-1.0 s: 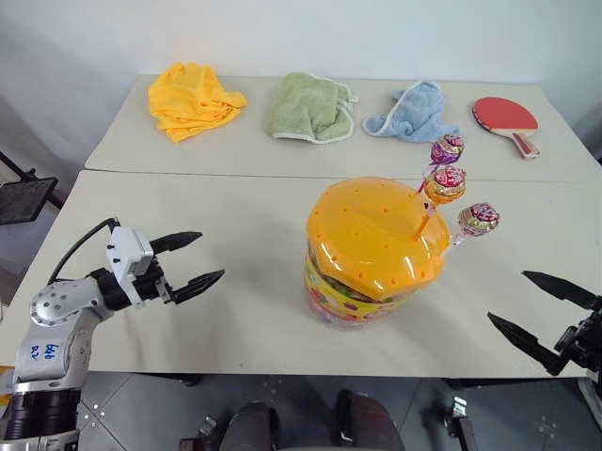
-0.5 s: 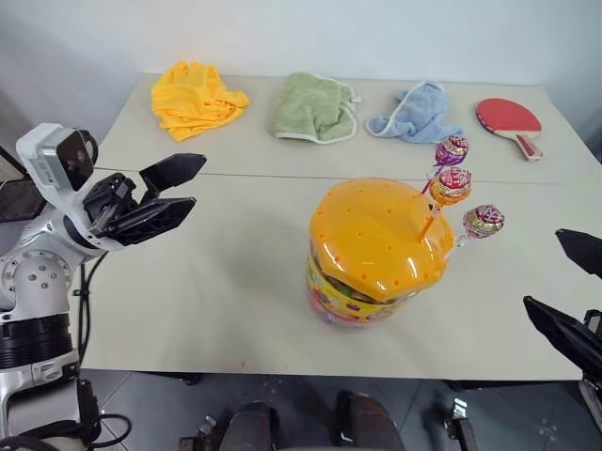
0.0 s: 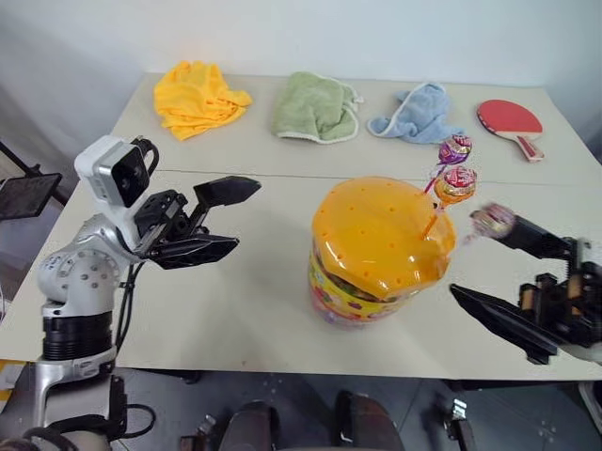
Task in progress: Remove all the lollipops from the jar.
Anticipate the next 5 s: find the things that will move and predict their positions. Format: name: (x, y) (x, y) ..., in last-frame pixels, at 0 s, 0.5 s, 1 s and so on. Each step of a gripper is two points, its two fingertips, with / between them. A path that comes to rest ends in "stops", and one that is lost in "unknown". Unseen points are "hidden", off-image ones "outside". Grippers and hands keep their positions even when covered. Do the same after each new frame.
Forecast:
lollipop with white stick: (487, 225) (484, 225) (481, 224) (512, 256) (544, 293) (517, 312) (522, 318) (521, 317) (522, 318) (516, 312) (516, 312)
orange lollipop: (452, 192) (451, 192) (451, 192) (449, 190) (446, 189) (446, 188) (457, 191) (462, 183) (585, 106) (562, 260) (493, 279)
left gripper: (262, 185)/(240, 241) (267, 191)/(245, 251) (272, 196)/(249, 260) (282, 203)/(261, 268) (293, 208)/(275, 275) (293, 201)/(278, 269) (296, 177)/(282, 238) (299, 175)/(287, 233) (300, 169)/(291, 227) (303, 171)/(299, 226) (302, 166)/(300, 219)
right gripper: (475, 215)/(450, 286) (469, 230)/(450, 270) (464, 244)/(450, 255) (494, 265)/(491, 269) (540, 301)/(537, 303) (546, 258)/(525, 277) (468, 195)/(454, 235) (410, 212)/(406, 221) (519, 130)/(515, 135) (545, 276)/(542, 279) (556, 214)/(537, 230)

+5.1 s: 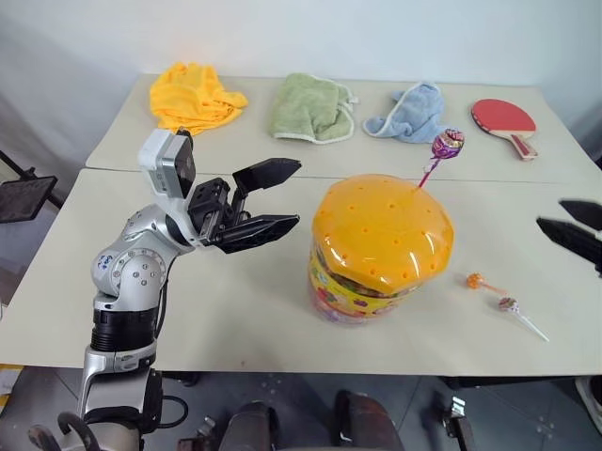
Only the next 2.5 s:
lollipop with white stick: (516, 312) (523, 317) (522, 316) (526, 319) (522, 326) (518, 331)
orange lollipop: (480, 283) (461, 293) stops
purple lollipop: (444, 150) (457, 152) (475, 138) (578, 96) (532, 194) (495, 272)
left gripper: (302, 164)/(300, 218) (300, 156)/(302, 201) (301, 154)/(303, 197) (292, 146)/(292, 190) (296, 161)/(292, 213) (300, 174)/(293, 231)
right gripper: (559, 201)/(536, 220) (470, 163)/(459, 185) (449, 160)/(440, 173) (543, 120)/(538, 125) (546, 209)/(528, 218) (548, 280)/(519, 293)

